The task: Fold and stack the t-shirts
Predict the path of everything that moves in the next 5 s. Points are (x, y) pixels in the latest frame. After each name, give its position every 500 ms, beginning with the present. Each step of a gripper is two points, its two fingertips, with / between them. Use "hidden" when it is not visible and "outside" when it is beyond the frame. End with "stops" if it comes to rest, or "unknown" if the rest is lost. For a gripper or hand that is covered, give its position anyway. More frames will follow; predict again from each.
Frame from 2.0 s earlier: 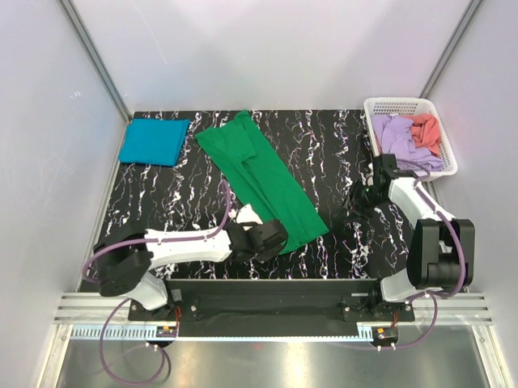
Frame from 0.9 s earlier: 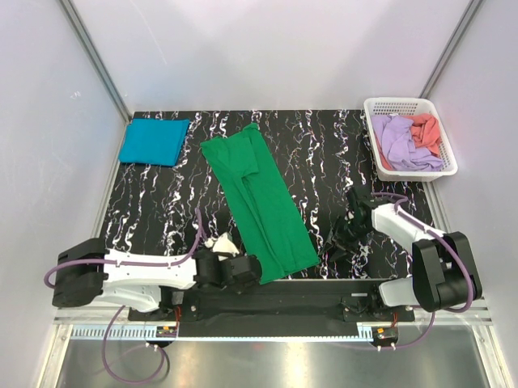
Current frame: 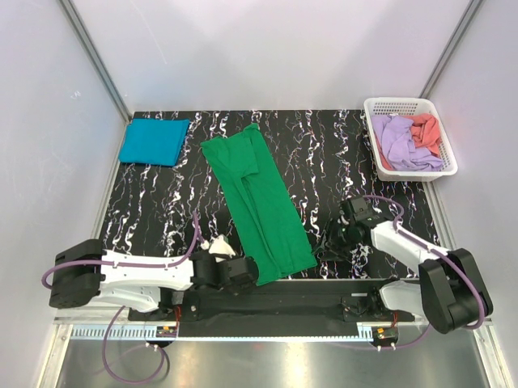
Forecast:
green t-shirt: (257, 205) (257, 205) (257, 205) (255, 195) (252, 186) (251, 178) (251, 176) (250, 173) stops
robot's left gripper: (256, 279)/(256, 279) (256, 279)/(256, 279) (255, 279)/(255, 279) (251, 272)/(251, 272) (235, 235)/(235, 235) (225, 200)/(225, 200) (226, 191)/(226, 191) (223, 189)/(223, 189) (223, 188)/(223, 187) (218, 176)/(224, 171) (239, 186)/(239, 186)
robot's right gripper: (312, 253)/(321, 259) (311, 259)/(318, 263) (314, 262)/(314, 262) (308, 236)/(308, 236) (296, 205)/(296, 205) (285, 170)/(285, 170) (284, 168)/(284, 168) (279, 163)/(279, 163) (278, 165)/(278, 165) (280, 159)/(285, 162) (282, 170)/(283, 170)

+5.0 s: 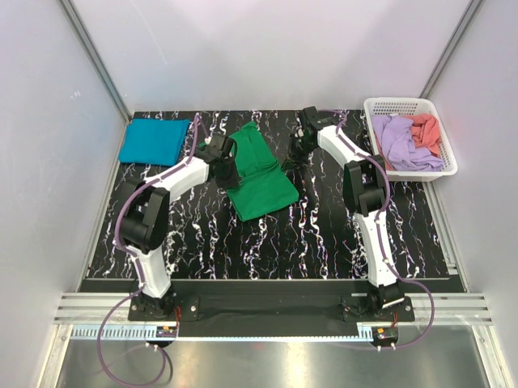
robot's left gripper: (239, 187)/(239, 187) (235, 180)/(235, 180) (237, 180)/(237, 180) (236, 185)/(236, 185) (240, 190)/(240, 190) (240, 188)/(240, 188) (236, 182)/(236, 182) (221, 171)/(221, 171) (239, 178)/(239, 178) (234, 181)/(234, 181) (230, 179)/(230, 179)
robot's right gripper: (281, 169)/(282, 170) (273, 161)/(274, 162) (272, 162)/(273, 162) (276, 167)/(277, 167) (276, 168)/(277, 169) (274, 164)/(275, 164) (273, 160)/(274, 160) (273, 162)/(274, 162) (272, 167)/(273, 168) (271, 165)/(272, 165) (269, 162)/(271, 163)

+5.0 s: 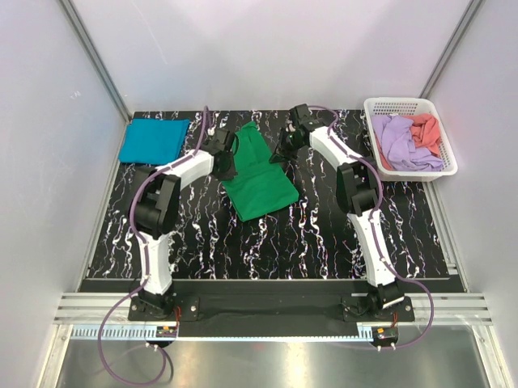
green t-shirt: (250, 171) (250, 171) (250, 171) (250, 171) (250, 171) (248, 173) (241, 179) stops
robot's left gripper: (230, 179)/(230, 179) (226, 161)/(226, 161) (252, 211)/(252, 211) (242, 226)/(242, 226) (244, 213)/(247, 212) (240, 224)/(242, 223) (207, 228)/(212, 226) (220, 219)/(226, 215) (214, 232)/(220, 228) (213, 233)/(222, 227) (217, 229)/(225, 222)
robot's right gripper: (269, 161)/(271, 162) (271, 162)/(273, 163) (285, 189)/(288, 190) (287, 199)/(290, 201) (290, 185)/(298, 189) (296, 188)/(303, 191) (285, 207)/(294, 210) (273, 205)/(279, 208) (274, 218)/(281, 221) (277, 221)/(284, 224) (271, 222)/(278, 225)

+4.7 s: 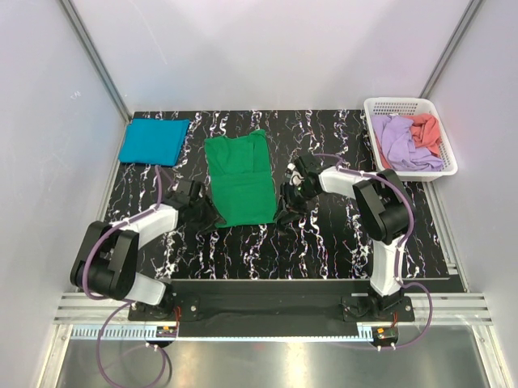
green t-shirt: (241, 179) (241, 179) (241, 179) (242, 180) (243, 183) (243, 179) (242, 173) (242, 169) (241, 163) (239, 159) (239, 155)
robot's left gripper: (217, 229)/(225, 223) (216, 229)/(224, 223) (211, 232)/(220, 225) (215, 230)/(217, 228) (217, 230)/(217, 230) (218, 231)/(218, 231) (215, 196)/(215, 196) (210, 169)/(210, 169) (205, 148)/(205, 148) (204, 140)/(204, 140) (200, 129)/(203, 127)
robot's right gripper: (274, 220)/(282, 223) (272, 223)/(277, 224) (275, 224)/(275, 224) (275, 224)/(275, 224) (278, 226)/(278, 226) (283, 226)/(283, 226) (278, 190)/(278, 190) (273, 159)/(273, 159) (263, 138)/(263, 138) (258, 134)/(258, 134) (257, 124)/(265, 128)

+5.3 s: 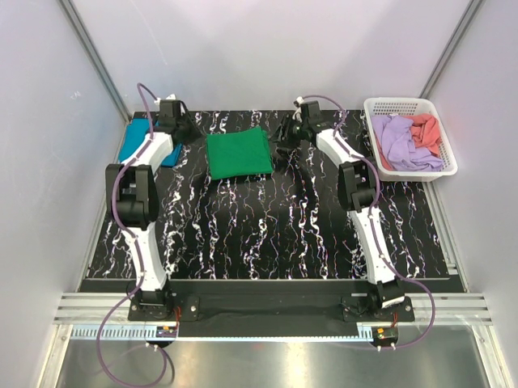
robot's left gripper: (199, 137)/(204, 134) (216, 148)/(220, 145) (216, 150)/(221, 148) (214, 152)/(220, 149) (209, 174)/(215, 170) (198, 155)/(209, 149) (201, 164)/(211, 157) (204, 161)/(213, 155) (208, 144)/(213, 140) (215, 154)/(218, 152) (203, 147)/(213, 142)
robot's right gripper: (269, 141)/(277, 145) (272, 156)/(280, 160) (263, 152)/(267, 154) (254, 167)/(257, 169) (255, 170)/(259, 172) (258, 150)/(272, 157) (265, 164)/(281, 169) stops

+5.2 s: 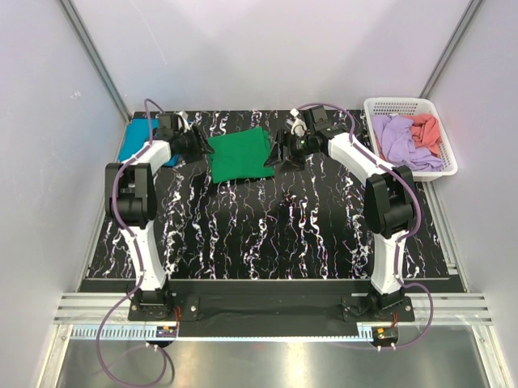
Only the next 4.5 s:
green t-shirt: (240, 155) (236, 153) (231, 152) (220, 150) (182, 145) (159, 139) (148, 143) stops
robot's left gripper: (204, 158)/(214, 152) (209, 165)/(218, 159) (213, 156)/(213, 156) (199, 146)/(199, 146) (160, 133)/(160, 133) (133, 124)/(133, 124) (120, 142)/(123, 140) (119, 143)/(138, 133) (220, 143)/(247, 143) (210, 181)/(235, 181)
robot's right gripper: (265, 166)/(279, 172) (266, 168)/(280, 173) (266, 168)/(280, 173) (266, 164)/(279, 170) (266, 163)/(279, 168) (266, 164)/(279, 169) (268, 165)/(281, 171) (268, 164)/(281, 170) (284, 142)/(305, 154) (313, 164)/(337, 177)

